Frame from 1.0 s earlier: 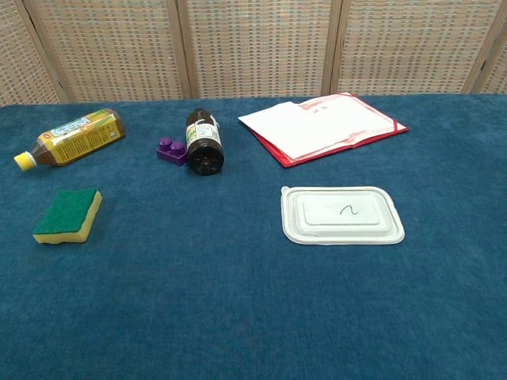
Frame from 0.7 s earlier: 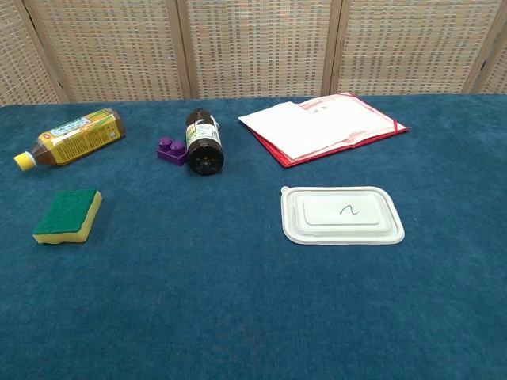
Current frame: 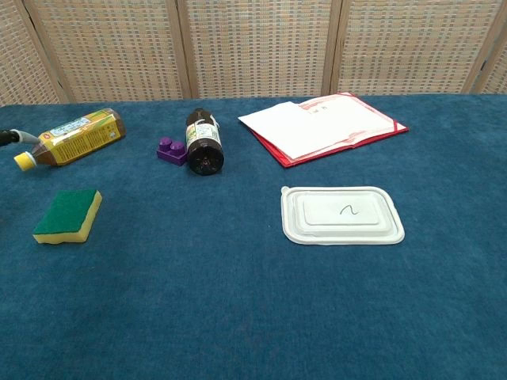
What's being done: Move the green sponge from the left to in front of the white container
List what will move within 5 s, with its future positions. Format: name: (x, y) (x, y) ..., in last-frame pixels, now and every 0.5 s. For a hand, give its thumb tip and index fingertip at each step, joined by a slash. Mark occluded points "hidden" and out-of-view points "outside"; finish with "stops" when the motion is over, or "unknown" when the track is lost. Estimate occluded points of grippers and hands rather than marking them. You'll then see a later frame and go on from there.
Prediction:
green and yellow sponge: (68, 215) (72, 216) (72, 221) (71, 222) (66, 224) (78, 201) (144, 186) (246, 212) (296, 262) (288, 286) (288, 286)
left robot hand: (0, 214)/(40, 142) (42, 236)/(81, 165) (45, 242)/(88, 173) (45, 248)/(97, 184) (42, 244)/(88, 204) (55, 222)/(100, 180) (117, 207)/(167, 164) (216, 231)/(271, 190) (262, 277)/(333, 231) (209, 255)/(292, 188) (107, 157)/(172, 63)

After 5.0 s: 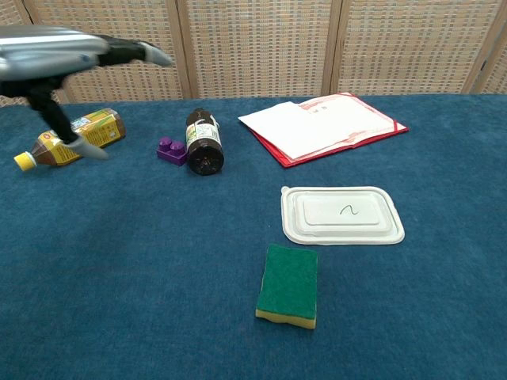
green and yellow sponge: (288, 286) (288, 286) (288, 286) (288, 286) (297, 288) (320, 294) (360, 268) (387, 279) (383, 277) (377, 278) (374, 273)
right robot hand: outside (505, 210)/(460, 154) (408, 282)/(322, 256) (342, 298)/(261, 282) (334, 306)/(261, 294) (346, 306)/(284, 294) (382, 280)/(327, 275) (413, 288)/(358, 294) (409, 285)/(354, 293) (403, 284)/(347, 294) (410, 280)/(334, 294)

